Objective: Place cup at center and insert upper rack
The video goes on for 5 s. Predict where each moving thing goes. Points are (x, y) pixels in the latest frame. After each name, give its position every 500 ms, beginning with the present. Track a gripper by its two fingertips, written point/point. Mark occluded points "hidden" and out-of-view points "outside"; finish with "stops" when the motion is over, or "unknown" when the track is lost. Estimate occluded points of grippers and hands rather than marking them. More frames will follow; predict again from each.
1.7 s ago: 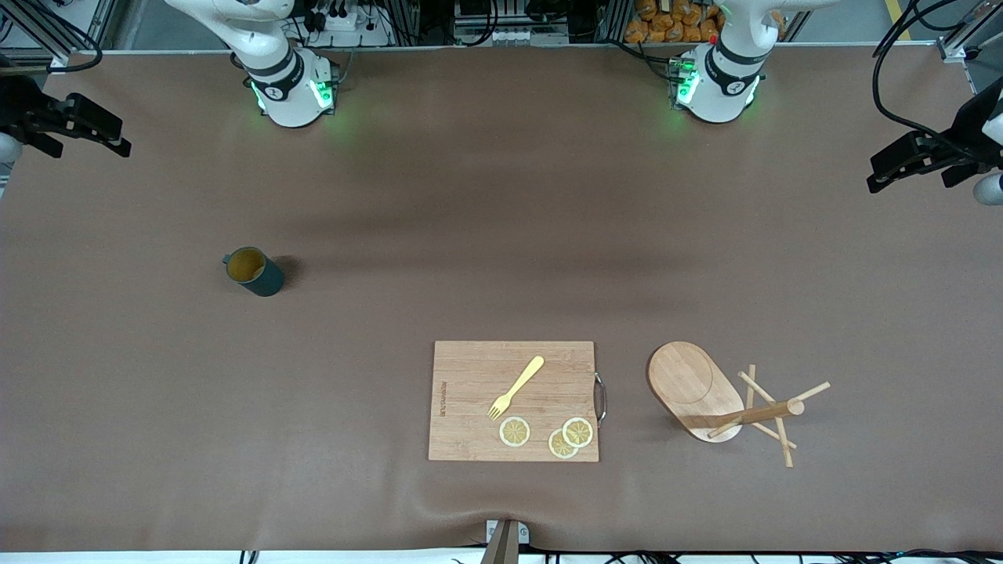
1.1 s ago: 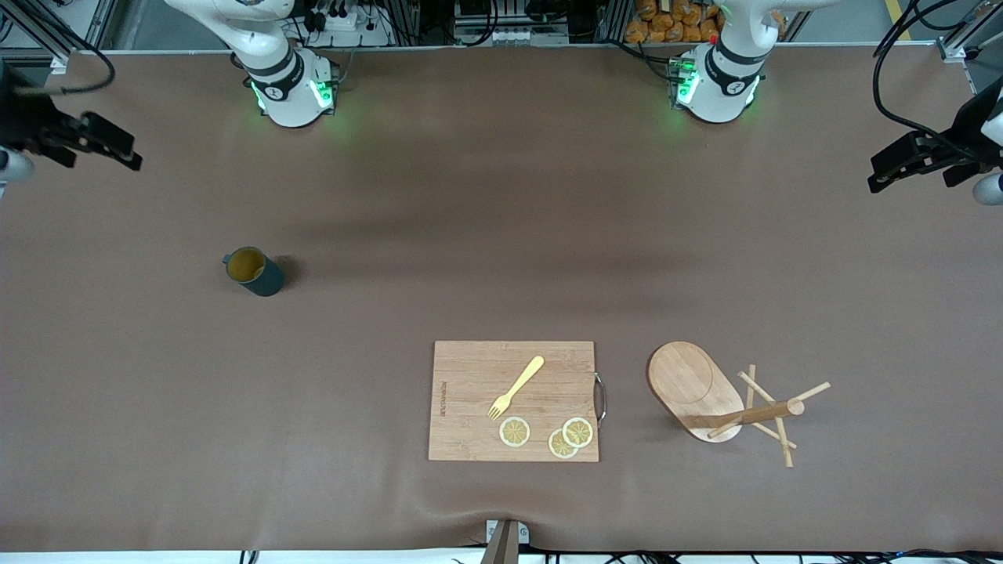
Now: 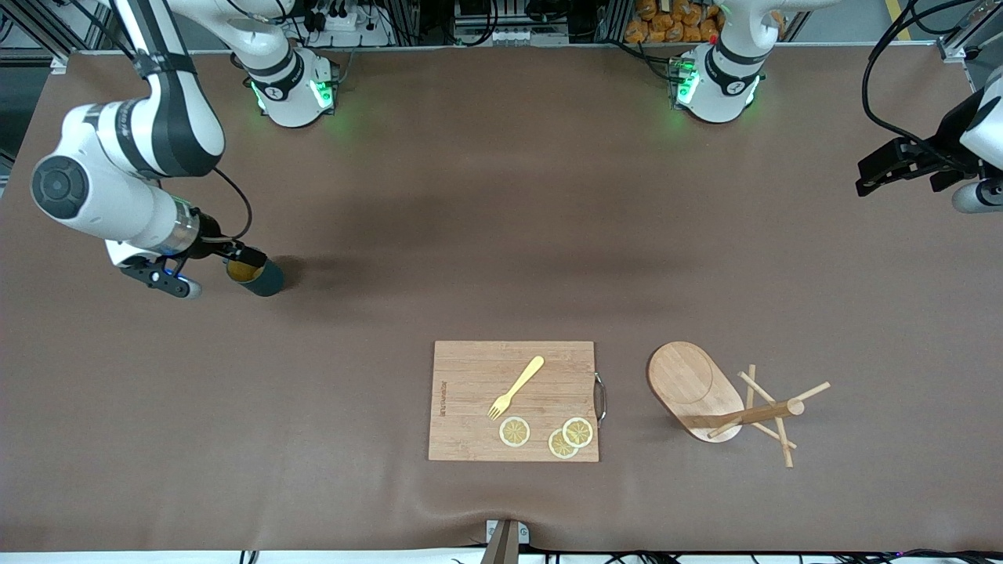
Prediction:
dark teal mug: (254, 271) (255, 271) (257, 271) (256, 274) (251, 280) (304, 263) (362, 243) (415, 233) (463, 232) (511, 230) (516, 228)
robot's left gripper: (861, 191)/(930, 185) (861, 191)/(930, 186) (874, 192)/(942, 185) (878, 192)/(946, 185) (877, 192)/(945, 185) (879, 192)/(947, 185) (884, 192)/(953, 184) (892, 189)/(961, 180) stops
robot's right gripper: (218, 244)/(259, 260) (236, 260)/(272, 277) (245, 270)/(280, 287) (255, 277)/(270, 285) (255, 281)/(257, 281) (249, 279)/(251, 280) (343, 259)/(345, 260) (454, 229)/(455, 230) (520, 229)/(521, 230) (524, 234)/(525, 236) (527, 218)/(545, 240)

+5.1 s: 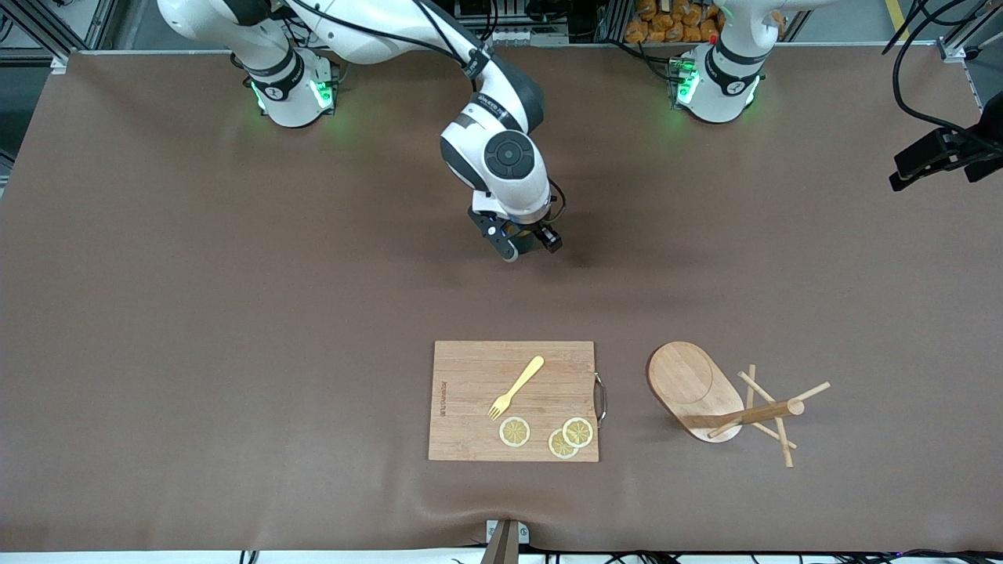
robot's left gripper: (895, 185)/(965, 176) (876, 191)/(944, 184) (793, 209)/(856, 196) (644, 215)/(700, 196) (556, 206)/(603, 178) (500, 220)/(538, 190) (478, 218)/(509, 189) (470, 222)/(497, 194) (475, 222)/(497, 194) (484, 222)/(503, 197) (493, 218)/(509, 197)
robot's right gripper: (525, 218)/(547, 243) (467, 225)/(503, 253) (358, 237)/(402, 258) (240, 207)/(292, 213) (122, 198)/(178, 200) (104, 194)/(164, 195) (111, 192)/(170, 193) (118, 194)/(177, 195) stops

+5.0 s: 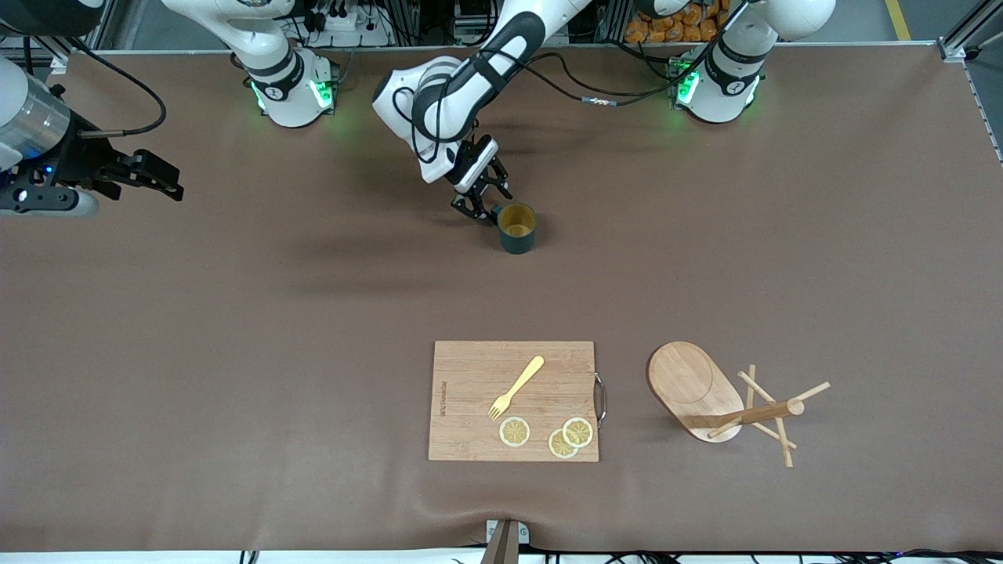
dark teal mug: (516, 227) (516, 228) (516, 233) (531, 243) (568, 261) (624, 288) (673, 312) (706, 334) (716, 356) (723, 378) (732, 384)
robot's left gripper: (493, 218)/(509, 197) (499, 216)/(508, 204) (498, 220)/(503, 213) (503, 227)/(507, 219) (541, 241)/(545, 232) (608, 270)/(613, 259) (665, 293)/(668, 282) (710, 314)/(712, 303) (723, 339)/(724, 327) (735, 363)/(734, 351) (746, 369)/(744, 357)

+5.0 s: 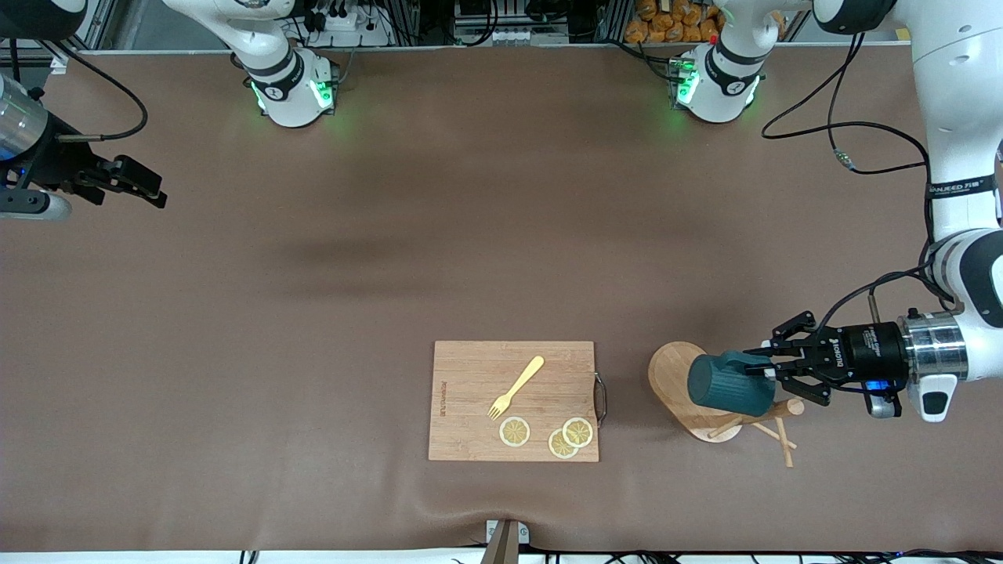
robot's left gripper: (746, 369)/(744, 357) (758, 371)/(756, 359) (760, 377)/(758, 365) (754, 377)/(752, 365) (752, 377)/(750, 365) (772, 394)/(761, 347) (815, 389)/(797, 333) (812, 349)/(802, 298) (763, 296)/(782, 256) (749, 262)/(790, 231) (782, 269)/(836, 241)

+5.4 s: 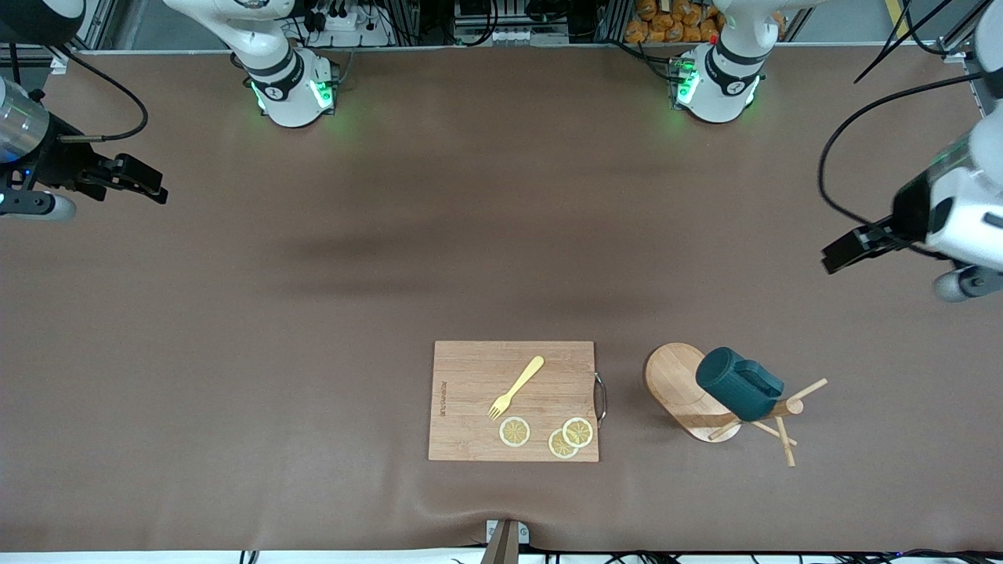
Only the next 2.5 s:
robot's left gripper: (828, 267)/(888, 245) (901, 226)/(971, 209) (920, 198)/(986, 182) (918, 184)/(985, 173) (902, 179)/(969, 169) (870, 170)/(937, 164)
robot's right gripper: (106, 195)/(163, 198) (107, 195)/(164, 197) (111, 195)/(167, 198) (104, 194)/(162, 194) (94, 180)/(154, 178) (96, 180)/(155, 178)

